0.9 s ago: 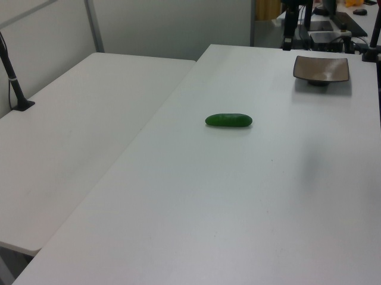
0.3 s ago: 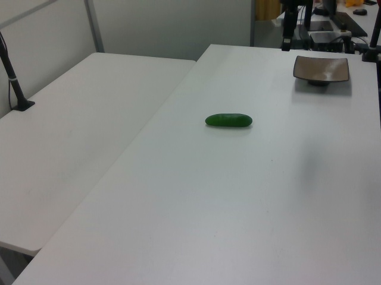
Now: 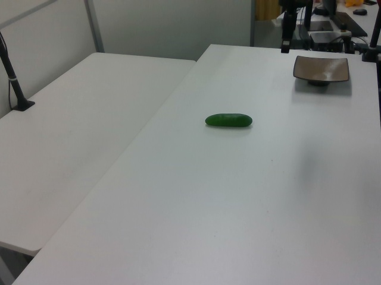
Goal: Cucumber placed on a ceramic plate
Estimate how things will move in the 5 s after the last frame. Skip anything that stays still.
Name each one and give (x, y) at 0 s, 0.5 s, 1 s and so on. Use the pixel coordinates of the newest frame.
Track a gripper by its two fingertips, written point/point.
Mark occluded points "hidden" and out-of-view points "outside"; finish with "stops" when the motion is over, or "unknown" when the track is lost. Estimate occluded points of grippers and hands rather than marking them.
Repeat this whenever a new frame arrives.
green cucumber: (229, 120) (229, 120) (229, 120) (229, 120) (229, 120) (229, 120) (229, 120) (228, 118) (228, 103) (241, 68) (268, 47)
gripper: (287, 44)/(284, 54) (263, 55)/(259, 65) (244, 77)/(239, 89) (237, 98)/(233, 111) (233, 107)/(229, 121) (232, 113)/(228, 128) (232, 116)/(229, 129) (231, 120)/(229, 128) (226, 105)/(224, 112) (243, 69)/(240, 75) (271, 51)/(268, 57)

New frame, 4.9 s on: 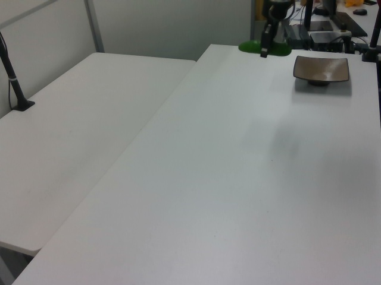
green cucumber: (265, 48) (290, 39) (311, 34) (322, 41) (323, 57) (323, 66) (323, 70) stops
gripper: (267, 52)/(264, 58) (291, 43)/(290, 49) (315, 31)/(315, 36) (324, 43)/(323, 49) (325, 61)/(324, 67) (325, 69)/(324, 75) (326, 69)/(324, 77) (325, 63)/(324, 75) (318, 27)/(314, 38) (321, 8)/(317, 17) (311, 20)/(305, 27)

